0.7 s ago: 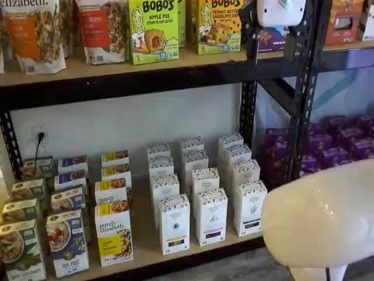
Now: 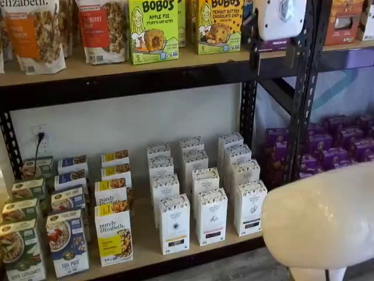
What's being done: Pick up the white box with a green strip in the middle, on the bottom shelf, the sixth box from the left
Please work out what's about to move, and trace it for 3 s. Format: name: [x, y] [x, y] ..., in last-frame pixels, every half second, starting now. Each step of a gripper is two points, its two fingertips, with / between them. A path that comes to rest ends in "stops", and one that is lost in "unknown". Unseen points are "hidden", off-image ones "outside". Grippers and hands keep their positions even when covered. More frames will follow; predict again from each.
robot gripper: [257, 74]/[291, 69] [254, 111]/[285, 106] [250, 147]/[278, 143] [246, 179]/[269, 174] [242, 195]/[266, 189] [239, 199]/[264, 193] [237, 201]/[262, 196]

